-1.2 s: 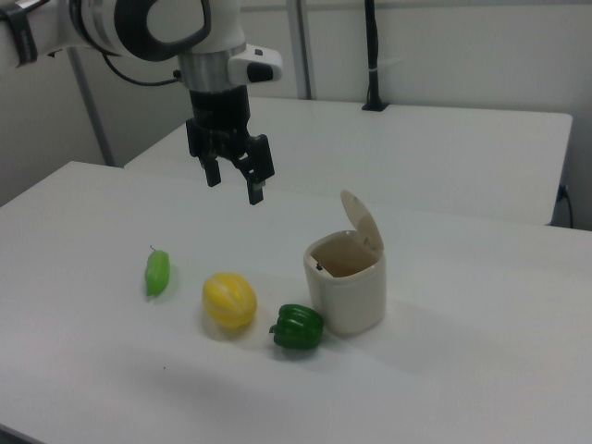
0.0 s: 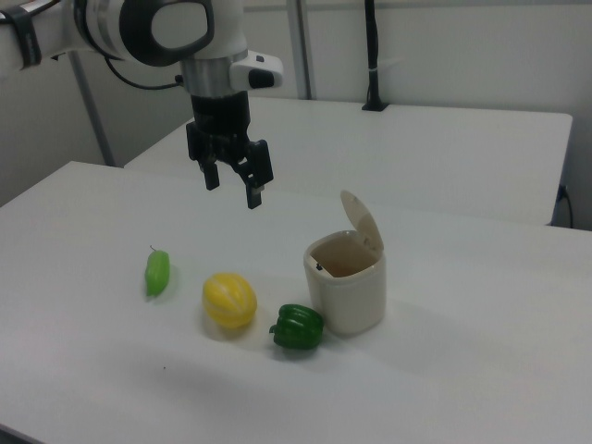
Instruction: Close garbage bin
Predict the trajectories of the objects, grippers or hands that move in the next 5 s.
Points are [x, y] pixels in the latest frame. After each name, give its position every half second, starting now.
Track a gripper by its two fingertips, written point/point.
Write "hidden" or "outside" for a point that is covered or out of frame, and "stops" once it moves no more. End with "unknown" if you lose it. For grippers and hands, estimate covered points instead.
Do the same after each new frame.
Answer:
beige garbage bin lid: [362, 221] [362, 221] [362, 221] [362, 221] [362, 221] [362, 221] [360, 223] [356, 227] [352, 231] [348, 239] [345, 246]
gripper: [254, 205]/[216, 188] [257, 193]/[243, 185] [291, 162]/[291, 162] [327, 148]/[326, 148] [349, 152]/[349, 152] [361, 161]/[361, 161] [372, 177]/[372, 177] [366, 199]/[366, 199] [347, 220]/[347, 219] [339, 235]/[339, 235] [334, 242]/[334, 242]

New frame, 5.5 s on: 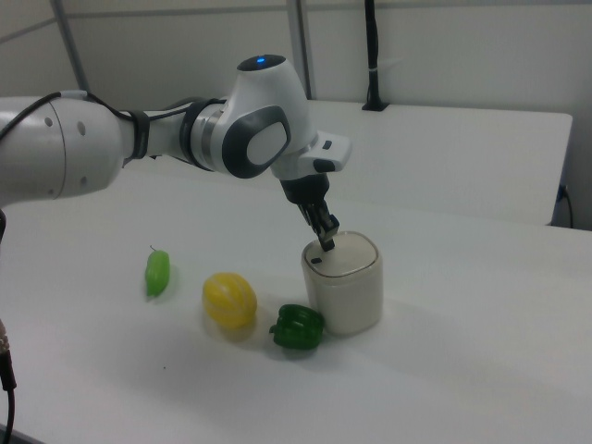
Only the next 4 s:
gripper: [330, 247]/[330, 247] [329, 248]/[329, 248] [330, 249]/[329, 249] [332, 247]/[332, 247] [336, 230]/[333, 226] [304, 229]/[296, 222] [254, 225]/[224, 208] [216, 232]/[179, 213] [205, 234]/[167, 214]

